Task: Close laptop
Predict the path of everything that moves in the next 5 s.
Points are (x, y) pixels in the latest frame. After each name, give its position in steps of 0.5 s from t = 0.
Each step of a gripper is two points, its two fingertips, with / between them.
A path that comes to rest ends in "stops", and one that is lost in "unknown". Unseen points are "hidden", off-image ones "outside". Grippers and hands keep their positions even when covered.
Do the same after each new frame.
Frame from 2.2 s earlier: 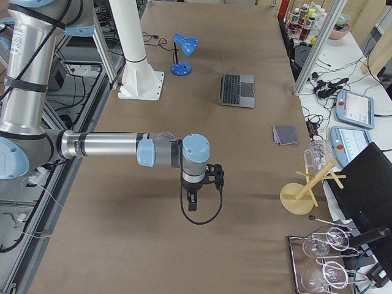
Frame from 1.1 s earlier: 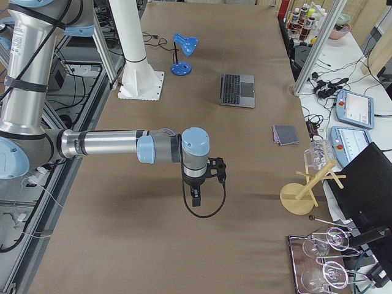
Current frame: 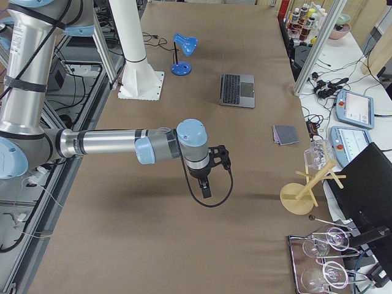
robot's left gripper: outside outside outside (227, 11)/(223, 11) (218, 25)/(218, 24) (213, 37)/(213, 37) (210, 47)/(210, 47) (214, 52)/(214, 52) (217, 53)/(217, 53) (220, 53)/(220, 53) (227, 54)/(227, 54)
robot's right gripper: (202, 175)/(208, 194) (203, 169)/(210, 189) (207, 149)/(211, 169) (206, 124)/(206, 138) (201, 102)/(201, 102) (200, 86)/(200, 86) (202, 78)/(202, 78) (207, 75)/(207, 75) (212, 76)/(212, 76) (219, 78)/(219, 78) (228, 81)/(228, 81)

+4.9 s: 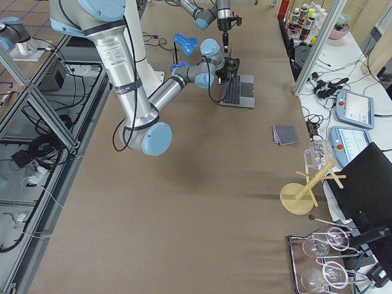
robot's left gripper: (225, 54)/(225, 54) (234, 54)/(234, 54) (243, 58)/(243, 58) (248, 62)/(248, 62) (248, 70)/(248, 70) (248, 69)/(248, 69) (245, 45)/(245, 45) (242, 14)/(240, 17) outside outside outside
robot's right gripper: (225, 80)/(225, 80) (234, 85)/(234, 85) (236, 90)/(236, 90) (239, 95)/(239, 95) (243, 103)/(243, 103) (244, 99)/(244, 99) (246, 99)/(246, 99) (240, 117)/(240, 125) (220, 154)/(223, 171) (196, 182)/(197, 203) (191, 188)/(191, 209)

